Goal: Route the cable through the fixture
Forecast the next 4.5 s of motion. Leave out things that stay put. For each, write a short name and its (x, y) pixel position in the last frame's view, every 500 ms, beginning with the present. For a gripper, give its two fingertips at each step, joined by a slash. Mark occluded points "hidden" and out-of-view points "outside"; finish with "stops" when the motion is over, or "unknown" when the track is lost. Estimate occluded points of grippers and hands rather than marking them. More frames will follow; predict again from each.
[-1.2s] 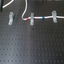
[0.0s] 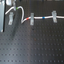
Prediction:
white cable with colored bands: (27, 19) (27, 19) (28, 18) (29, 18) (29, 18) (29, 18) (30, 18) (30, 18) (29, 18) (29, 18)
robot gripper: (15, 10)/(16, 8) (11, 14)/(11, 12) (8, 18)/(9, 16) (7, 20)/(8, 17) (6, 19)/(6, 17) (6, 19)/(6, 16) (5, 19)/(6, 16) (5, 19)/(6, 16) (5, 19)/(6, 17) (5, 20)/(6, 18)

